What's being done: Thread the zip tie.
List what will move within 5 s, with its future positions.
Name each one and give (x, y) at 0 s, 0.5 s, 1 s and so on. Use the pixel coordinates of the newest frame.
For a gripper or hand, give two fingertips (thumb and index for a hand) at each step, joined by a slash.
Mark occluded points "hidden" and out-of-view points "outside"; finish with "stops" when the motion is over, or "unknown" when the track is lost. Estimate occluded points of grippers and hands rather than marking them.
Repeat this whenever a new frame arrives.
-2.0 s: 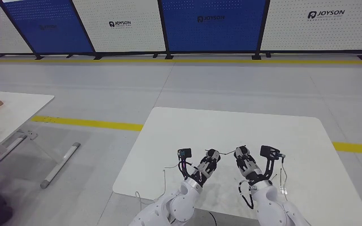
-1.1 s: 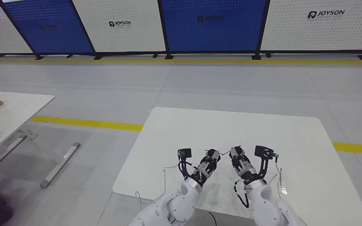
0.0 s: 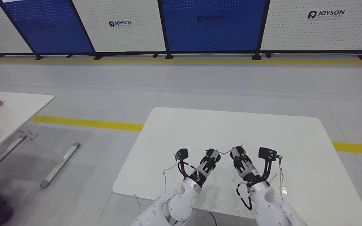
black zip tie: (232, 150) (233, 151) (233, 152) (232, 153) (232, 154) (232, 154) (231, 155) (229, 155) (227, 156) (223, 154) (224, 154)
robot's left gripper: (217, 150)/(217, 150) (217, 150)/(217, 149) (217, 150)/(217, 150) (217, 150)/(218, 150) (219, 152)/(220, 152) (220, 153)/(220, 153) (218, 155)/(226, 153) (222, 153)/(222, 153) stops
robot's right gripper: (232, 148)/(232, 148) (232, 149)/(233, 149) (230, 149)/(234, 150) (231, 151)/(232, 151) (231, 152)/(231, 152) (231, 152)/(231, 152) (232, 152)/(232, 152) (231, 153)/(231, 153) (229, 153)/(230, 153) (224, 153)/(239, 156) (231, 152)/(232, 152)

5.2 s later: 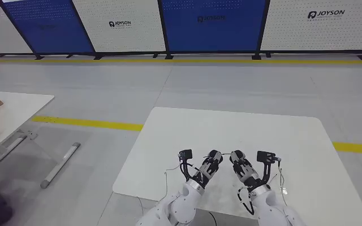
black zip tie: (224, 154) (226, 155) (228, 154) (228, 154) (229, 153) (228, 153) (227, 153) (225, 151) (222, 149) stops
robot's left gripper: (220, 151)/(220, 151) (222, 152)/(222, 152) (217, 153)/(227, 152) (219, 151)/(220, 151) (221, 151)/(221, 151) (221, 151)/(221, 151) (220, 150)/(221, 150) (219, 149)/(220, 149) (214, 146)/(214, 146) stops
robot's right gripper: (231, 152)/(231, 152) (231, 152)/(231, 152) (233, 152)/(233, 152) (234, 152)/(234, 152) (234, 151)/(234, 151) (234, 151)/(234, 151) (230, 152)/(234, 152) (230, 157)/(251, 160) (230, 158)/(255, 156) (226, 161)/(253, 153) (224, 162)/(249, 153)

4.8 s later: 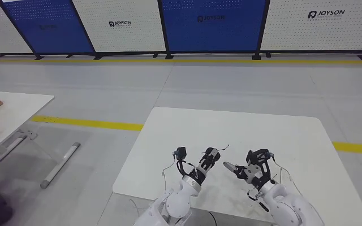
black zip tie: (212, 151) (213, 152) (217, 154) (219, 155) (219, 156) (219, 155) (218, 155) (214, 154) (214, 155) (209, 152) (201, 148)
black zip tie: (219, 150) (219, 150) (224, 153) (226, 154) (227, 155) (226, 154) (226, 154) (219, 154) (219, 154) (213, 150) (206, 147)
robot's left gripper: (216, 148)/(216, 148) (217, 149)/(217, 149) (221, 152)/(221, 151) (223, 153)/(223, 153) (224, 153)/(224, 153) (224, 153)/(224, 153) (224, 151)/(224, 151) (220, 150)/(220, 150) (220, 151)/(221, 151) (214, 147)/(214, 147) (199, 142)/(199, 142)
robot's right gripper: (223, 164)/(247, 154) (225, 160)/(251, 152) (224, 157)/(239, 151) (225, 156)/(235, 152) (229, 154)/(229, 154) (227, 156)/(227, 156) (226, 158)/(226, 158) (225, 159)/(225, 159) (226, 160)/(226, 160) (229, 156)/(242, 152) (275, 150)/(280, 155)

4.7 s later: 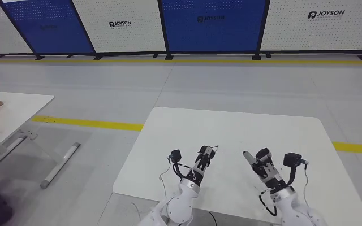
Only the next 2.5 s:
black zip tie: (206, 150) (198, 148) (193, 146) stops
black zip tie: (210, 149) (202, 146) (197, 144) stops
robot's left gripper: (210, 146)/(210, 146) (199, 142)/(200, 142) (196, 140)/(196, 140) stops
robot's right gripper: (244, 153)/(259, 150) (275, 150)/(280, 155) (319, 150)/(309, 160) stops

